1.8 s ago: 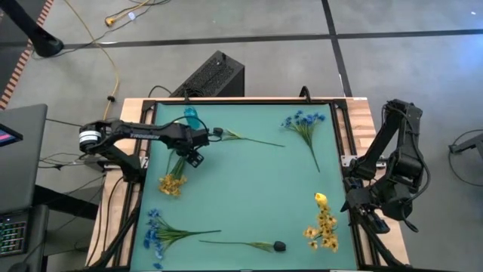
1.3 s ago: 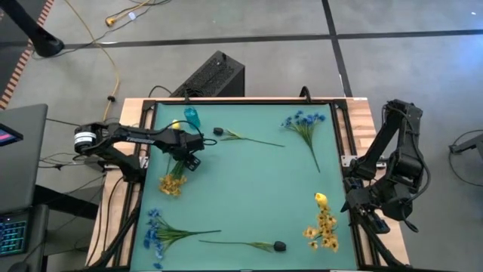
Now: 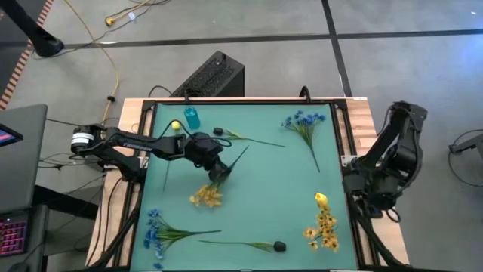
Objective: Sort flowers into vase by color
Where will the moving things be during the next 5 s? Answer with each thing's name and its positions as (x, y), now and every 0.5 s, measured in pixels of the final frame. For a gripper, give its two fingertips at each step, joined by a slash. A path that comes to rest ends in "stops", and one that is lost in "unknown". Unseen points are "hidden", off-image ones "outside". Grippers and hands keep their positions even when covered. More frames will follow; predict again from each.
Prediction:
yellow flower bunch: (213, 186) (230, 180) (248, 185) (256, 186) (264, 187) (275, 173) (287, 159) (306, 148) (352, 147) (369, 158) (385, 184)
robot's left gripper: (231, 171)/(231, 172) (242, 160)/(242, 160) (260, 165)/(260, 166) (279, 166)/(280, 167) (278, 167)/(278, 168) (278, 165)/(279, 167) (276, 150)/(277, 155) stops
robot's right gripper: (351, 204)/(347, 191) (333, 173)/(328, 161) (305, 161)/(302, 150) (285, 160)/(280, 153) (279, 156)/(277, 155) (280, 159)/(279, 158) (295, 157)/(294, 156) (320, 145)/(320, 143) (349, 167)/(347, 165) (348, 182)/(346, 181) (355, 201)/(353, 199)

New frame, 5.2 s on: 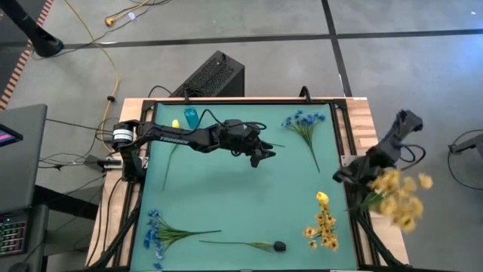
yellow flower bunch: (392, 197) (384, 225) (380, 239) (377, 244) (370, 243) (361, 240) (353, 236) (347, 235) (342, 236) stops
robot's left gripper: (273, 147)/(275, 153) (273, 146)/(275, 152) (272, 147)/(275, 153) (274, 147)/(276, 153) (278, 172)/(278, 182) (278, 187)/(276, 198) (279, 190)/(277, 201) (279, 188)/(277, 199) (280, 189)/(278, 201) (284, 206)/(278, 219) (307, 217)/(304, 232)
robot's right gripper: (356, 214)/(354, 213) (356, 235)/(354, 234) (349, 238)/(348, 237) (351, 244)/(349, 243) (346, 244)/(344, 243) (342, 246)/(341, 245) (337, 237)/(336, 235) (336, 234)/(334, 233) (332, 235)/(331, 233) stops

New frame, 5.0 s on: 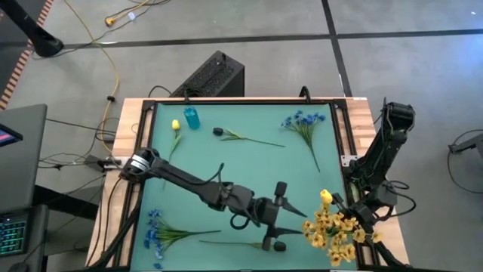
yellow flower bunch: (340, 236) (338, 235) (337, 233) (335, 231) (337, 230) (340, 231) (333, 235) (327, 238) (327, 234) (328, 228) (328, 224)
robot's left gripper: (307, 217)/(304, 232) (312, 220)/(309, 235) (320, 216)/(316, 237) (335, 222)/(331, 242) (336, 216)/(334, 230) (334, 224)/(334, 225) (334, 224)/(334, 224) (334, 223)/(334, 223) (335, 220)/(335, 220) (336, 210)/(336, 210) (336, 206)/(336, 208)
robot's right gripper: (331, 236)/(330, 234) (330, 235)/(329, 233) (329, 233)/(328, 231) (329, 233)/(328, 231) (332, 233)/(330, 230) (332, 233)/(330, 230) (340, 233)/(337, 229) (343, 238)/(334, 224) (343, 234)/(335, 222) (341, 229)/(336, 221) (340, 222)/(339, 220)

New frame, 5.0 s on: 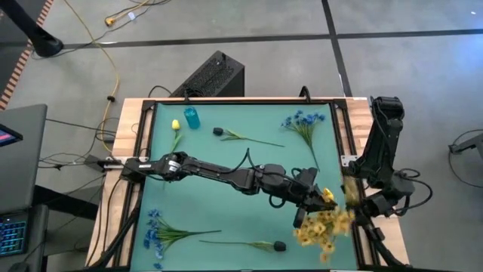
yellow flower bunch: (328, 224) (326, 224) (328, 223) (343, 220) (359, 217) (371, 206) (360, 173) (345, 163) (335, 166) (332, 175) (331, 173)
yellow flower bunch: (323, 225) (324, 224) (323, 224) (322, 220) (321, 216) stops
robot's left gripper: (336, 206)/(336, 208) (328, 200)/(320, 214) (311, 174)/(306, 193) (312, 170)/(307, 189) (310, 165)/(307, 184) (314, 160)/(311, 179) (327, 155)/(324, 173) (329, 145)/(329, 162) (328, 161)/(328, 167) (325, 161)/(325, 161) (325, 157)/(325, 157)
robot's right gripper: (340, 222)/(339, 220) (338, 217)/(337, 215) (338, 214)/(337, 212) (345, 192)/(345, 189) (351, 211)/(350, 209) (372, 205)/(371, 203) (349, 172)/(348, 169) (335, 170)/(335, 168) (328, 171)/(328, 167) (323, 162)/(327, 147) (321, 159)/(327, 143)

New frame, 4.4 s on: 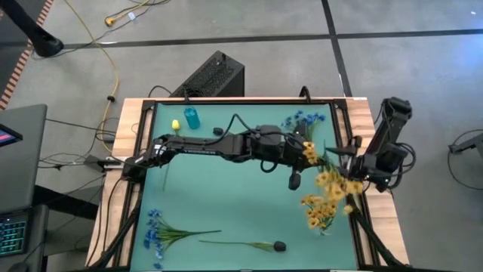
yellow flower bunch: (332, 175) (332, 173) (331, 171) (332, 168) (340, 160) (348, 152) (358, 148) (376, 167) (389, 202) (389, 234) (378, 246)
yellow flower bunch: (320, 212) (319, 215) (318, 218) (317, 220) (318, 222) stops
robot's left gripper: (326, 163)/(326, 163) (325, 157)/(325, 157) (323, 156)/(323, 156) (322, 160)/(322, 160) (322, 157)/(323, 161) (309, 146)/(309, 162) (298, 139)/(299, 155) (293, 146)/(293, 161) (282, 154)/(283, 170) (271, 164)/(272, 179) (270, 164)/(272, 179)
robot's right gripper: (323, 163)/(326, 150) (322, 160)/(327, 144) (318, 165)/(324, 148) (314, 167)/(318, 152) (315, 160)/(316, 159) (319, 153)/(320, 151) (330, 153)/(330, 151) (344, 181)/(343, 179) (359, 210)/(358, 208) (361, 240)/(360, 237) (352, 250)/(351, 247)

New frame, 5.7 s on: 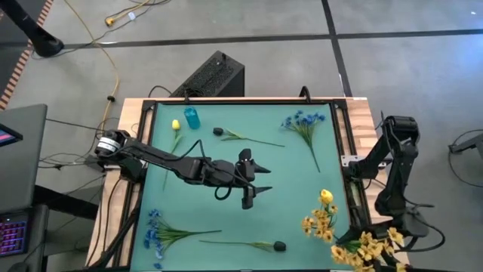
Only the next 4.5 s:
yellow flower bunch: (363, 249) (354, 241) (349, 227) (346, 222) (346, 224) (348, 228) (347, 227) (348, 224) (344, 218) (340, 217)
yellow flower bunch: (319, 225) (320, 222) (322, 215) (322, 215) (320, 218) stops
yellow tulip: (325, 206) (329, 204) (339, 200) (338, 203) (334, 204) stops
robot's right gripper: (338, 246)/(337, 244) (336, 237)/(335, 235) (333, 230)/(332, 227) (332, 227)/(332, 225) (333, 233)/(331, 222) (339, 240)/(334, 225) (352, 237)/(345, 220) (356, 233)/(349, 216) (355, 221)/(346, 202) (348, 195)/(343, 176)

